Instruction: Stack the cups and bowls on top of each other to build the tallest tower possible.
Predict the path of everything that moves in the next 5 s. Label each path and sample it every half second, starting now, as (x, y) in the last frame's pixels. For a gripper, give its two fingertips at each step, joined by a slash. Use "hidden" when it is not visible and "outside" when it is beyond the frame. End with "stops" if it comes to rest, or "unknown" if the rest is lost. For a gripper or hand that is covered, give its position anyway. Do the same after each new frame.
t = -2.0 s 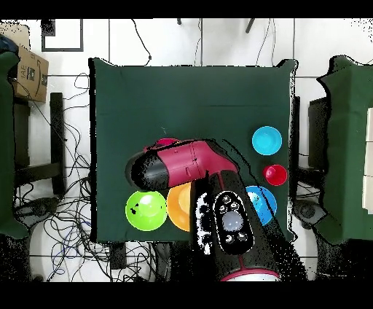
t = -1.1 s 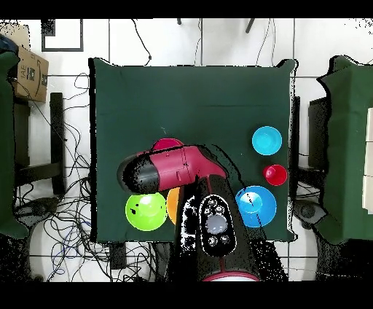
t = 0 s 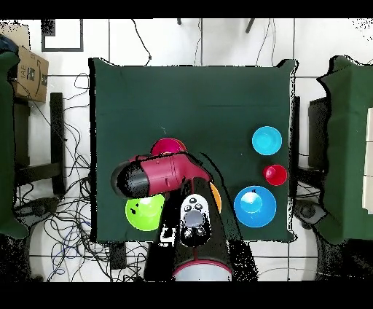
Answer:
pink bowl: (167, 154) (167, 154) (167, 154) (167, 161) (168, 162) (169, 159) (169, 155) (169, 154) (166, 154) stops
yellow cup: (167, 163) (167, 164) (168, 165) (167, 162) (168, 165) (169, 162) (169, 158) (169, 156) (167, 156) stops
gripper: (159, 159)/(159, 159) (162, 161)/(162, 161) (162, 160)/(162, 160) (160, 162)/(160, 162) (162, 161)/(162, 161) (162, 157)/(162, 157) (162, 151)/(162, 151) (163, 150)/(163, 150) (162, 150)/(163, 150) (157, 149)/(168, 152) (157, 149)/(168, 152)

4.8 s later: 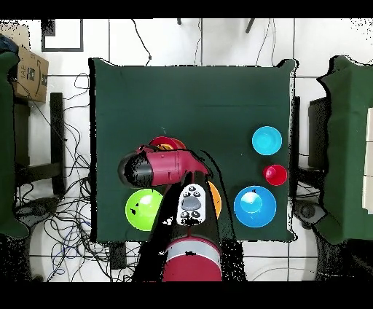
pink bowl: (163, 152) (165, 153) (169, 151) (180, 147) (196, 162) (212, 179) (223, 174) (223, 175) (223, 175) (223, 175) hidden
yellow cup: (164, 155) (166, 156) (169, 153) (186, 144) (207, 135) (224, 133) (229, 144) (231, 151) stops
gripper: (157, 149)/(168, 152) (157, 149)/(168, 152) (161, 144)/(172, 147) (172, 137)/(184, 142) (172, 137)/(184, 141) (158, 139)/(170, 142) (154, 138)/(166, 141) (157, 139)/(169, 142) (161, 137)/(173, 140) (166, 135)/(177, 138) (179, 133)/(190, 138)

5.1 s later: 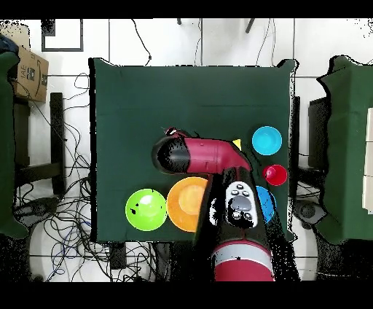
gripper: (182, 133)/(193, 137) (205, 132)/(216, 137) (224, 132)/(234, 138) (238, 125)/(249, 131) (243, 121)/(254, 126) (241, 125)/(251, 130) (241, 128)/(251, 132) (245, 123)/(256, 127) (251, 117)/(262, 121) (253, 119)/(264, 124) (250, 128)/(261, 131)

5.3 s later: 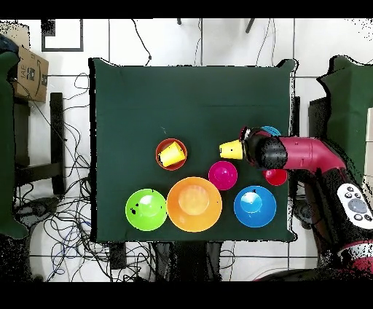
yellow cup: (231, 150) (231, 150) (231, 150) (231, 150) (231, 147) (231, 143) stops
small light blue bowl: (267, 141) (267, 141) (267, 141) (264, 144) (263, 144) (267, 141) (272, 140) (273, 140) (276, 140) (275, 139) (257, 134)
gripper: (248, 130)/(259, 133) (247, 134)/(257, 136) (248, 138)/(258, 141) (245, 142)/(255, 145) (248, 138)/(258, 141) (251, 136)/(259, 139) (256, 134)/(260, 135) (257, 133)/(261, 134) (265, 133)/(265, 133) (265, 133)/(265, 133) (251, 127)/(251, 127)

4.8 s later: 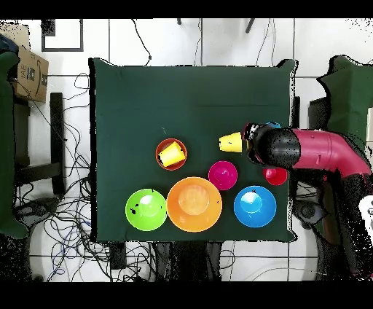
yellow cup: (171, 154) (171, 154) (171, 154) hidden hidden hidden (169, 154) (166, 152) (161, 150) (161, 149) hidden
dark orange bowl: (171, 154) (171, 154) (171, 154) (171, 154) hidden (170, 154) (170, 154) (166, 153) (161, 151) stops
small light blue bowl: (269, 138) (240, 127) (210, 124) hidden hidden hidden hidden (189, 162) (183, 161) (183, 161) (187, 154)
gripper: (259, 131)/(259, 131) (225, 121)/(225, 121) (181, 120)/(181, 120) (165, 131)/(165, 131) (170, 141)/(170, 141) (178, 151)/(178, 151) (184, 156)/(184, 156) (177, 159)/(177, 159) (170, 158)/(170, 158) (170, 156)/(170, 156) (177, 146)/(177, 146)

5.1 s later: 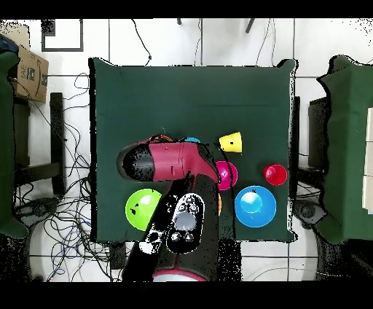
small light blue bowl: (188, 153) (184, 151) (177, 151) (176, 151) (176, 153) (172, 153) (168, 151) (170, 149) (169, 148) (166, 148) (160, 146)
gripper: (178, 145)/(178, 145) (173, 142)/(173, 142) (163, 141)/(163, 141) (164, 144)/(164, 144) (167, 147)/(167, 147) (160, 147)/(160, 147) (156, 144)/(156, 144) (158, 142)/(158, 142) (160, 141)/(160, 141) (153, 142)/(153, 142) (147, 140)/(147, 140)

